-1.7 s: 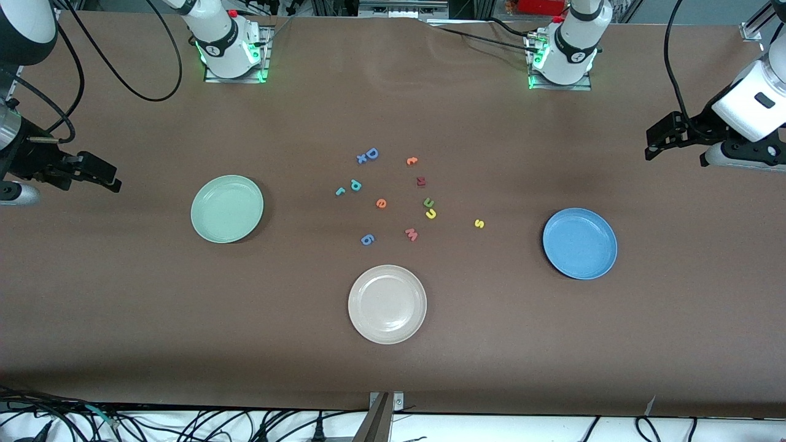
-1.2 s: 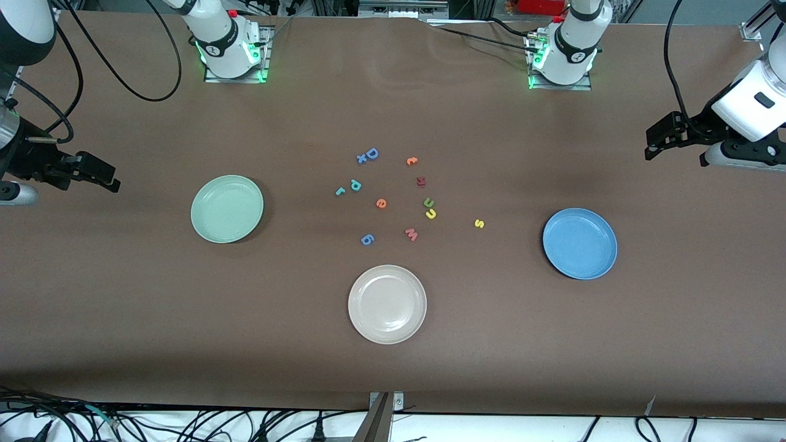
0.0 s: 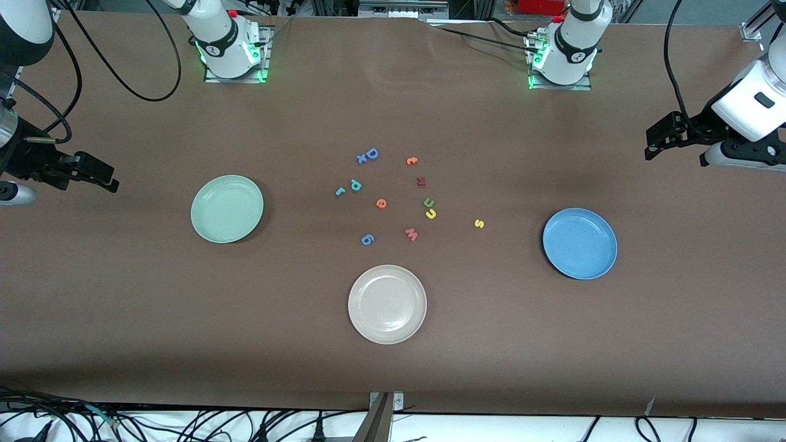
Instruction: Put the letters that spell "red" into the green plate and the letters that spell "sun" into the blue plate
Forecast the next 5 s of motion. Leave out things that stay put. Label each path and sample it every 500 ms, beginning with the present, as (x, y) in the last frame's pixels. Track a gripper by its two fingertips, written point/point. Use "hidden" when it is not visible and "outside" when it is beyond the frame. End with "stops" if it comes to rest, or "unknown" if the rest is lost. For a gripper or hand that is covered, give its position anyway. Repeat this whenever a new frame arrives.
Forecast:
robot's left gripper: (648, 155)/(699, 161) (648, 155)/(699, 161) (648, 155)/(699, 161) (648, 155)/(699, 161) (648, 155)/(699, 161) (648, 155)/(699, 161) (648, 155)/(699, 161) (648, 155)/(699, 161) (648, 155)/(699, 161) (647, 155)/(697, 160) (631, 163)/(678, 169)
robot's right gripper: (70, 187)/(116, 189) (70, 187)/(116, 189) (70, 187)/(116, 189) (70, 187)/(116, 189) (70, 187)/(116, 189) (70, 187)/(116, 189) (70, 187)/(116, 189) (70, 186)/(116, 188) (72, 183)/(117, 185) (72, 183)/(117, 185) (90, 183)/(135, 185)

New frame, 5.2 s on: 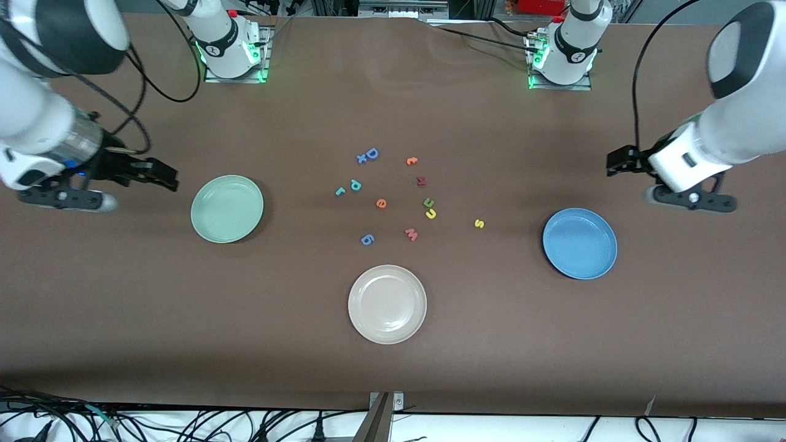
robot's left gripper: (612, 171)/(656, 178) (556, 193)/(595, 202) (502, 224)/(538, 229) (474, 230)/(505, 233) (466, 222)/(496, 225) (466, 221)/(490, 224) (471, 222)/(481, 224) (477, 224)/(487, 225) (512, 233)/(523, 234) (558, 242)/(568, 244) (553, 241)/(566, 245)
robot's right gripper: (129, 183)/(172, 187) (221, 180)/(261, 192) (303, 178)/(335, 195) (313, 180)/(340, 196) (325, 176)/(349, 194) (327, 182)/(348, 200) (333, 189)/(347, 200) (340, 184)/(353, 196) (339, 184)/(353, 196) (339, 185)/(352, 196) (331, 188)/(345, 199)

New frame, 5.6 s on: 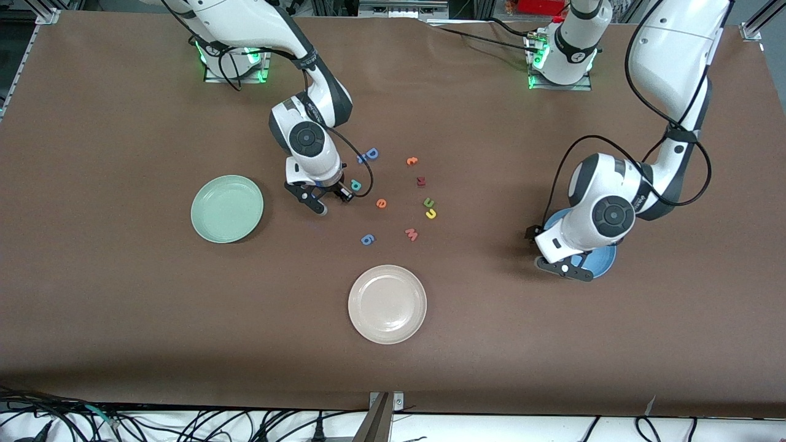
robot's left gripper: (533, 239)/(565, 248) (492, 229)/(525, 234) (446, 221)/(479, 220) (422, 217)/(453, 214) (420, 217)/(447, 213) (420, 216)/(441, 213) (425, 217)/(434, 215) (437, 223)/(446, 222) (473, 230)/(483, 229) (525, 239)/(535, 241) (555, 237)/(565, 239)
robot's right gripper: (331, 188)/(345, 198) (337, 192)/(340, 194) (337, 192)/(340, 194) (294, 184)/(298, 186) (217, 198)/(221, 199) (211, 208)/(214, 209) (207, 204)/(229, 210) (241, 189)/(267, 201) (315, 178)/(338, 193) (344, 179)/(365, 194) (345, 182)/(359, 192)

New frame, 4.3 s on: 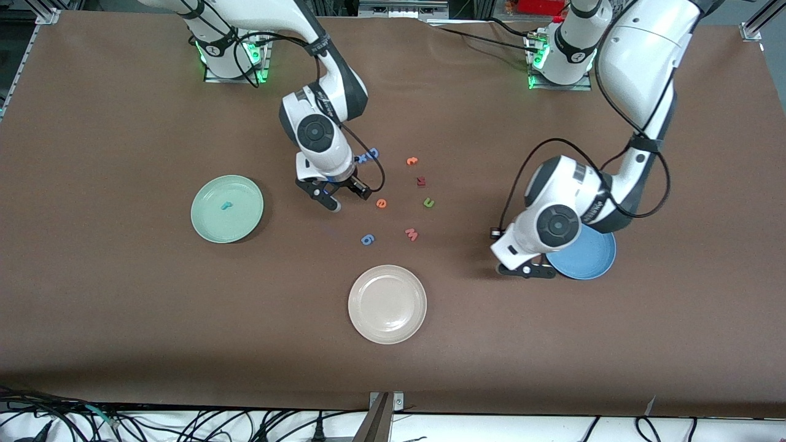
robot's left gripper: (505, 236)/(515, 237) (543, 239)/(553, 240) (563, 233)/(573, 234) (546, 229)/(575, 235) (505, 220)/(538, 228) (464, 215)/(497, 218) (431, 208)/(463, 209) (417, 202)/(448, 203) (417, 202)/(444, 202) (424, 203)/(434, 203) (442, 213)/(453, 212)
robot's right gripper: (341, 179)/(362, 194) (343, 180)/(360, 193) (345, 182)/(360, 192) (347, 181)/(360, 192) (352, 184)/(358, 189) (352, 185)/(358, 190) (319, 192)/(326, 197) (243, 207)/(252, 210) (232, 207)/(243, 211) (238, 203)/(262, 211) (302, 190)/(325, 204)

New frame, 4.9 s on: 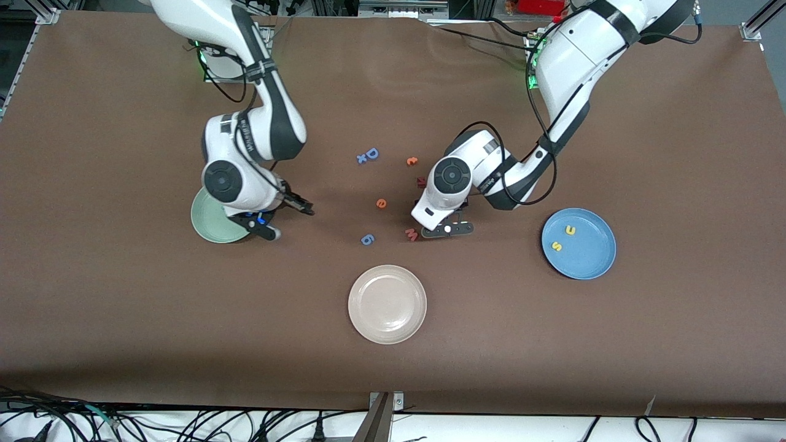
robot's left gripper: (434, 209)/(444, 208) (475, 224)/(487, 224) (538, 237)/(549, 240) (591, 247)/(601, 251) (582, 249)/(603, 258) (583, 237)/(617, 254) (626, 218)/(670, 234) (653, 212)/(705, 224) (633, 182)/(682, 185) (632, 168)/(680, 171) (629, 168)/(677, 171)
robot's right gripper: (283, 192)/(306, 204) (348, 189)/(368, 204) (370, 195)/(391, 210) (374, 197)/(392, 209) (374, 199)/(390, 210) (379, 203)/(386, 208) (370, 203)/(378, 208) (311, 197)/(320, 202) (226, 199)/(235, 201) (218, 189)/(228, 191) (201, 184)/(232, 190)

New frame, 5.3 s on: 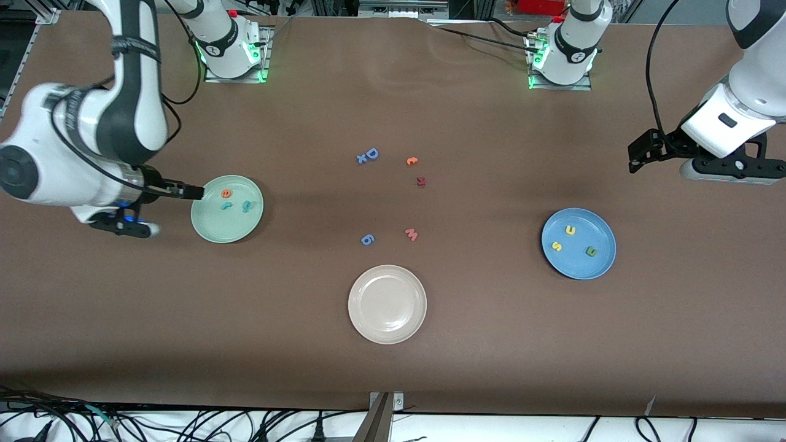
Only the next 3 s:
robot's right gripper: (168, 185)/(203, 192) (123, 187)/(164, 194) (107, 186)/(151, 192) (120, 197)/(165, 201) (82, 183)/(130, 188) (84, 183)/(130, 189) (87, 188)/(133, 194)

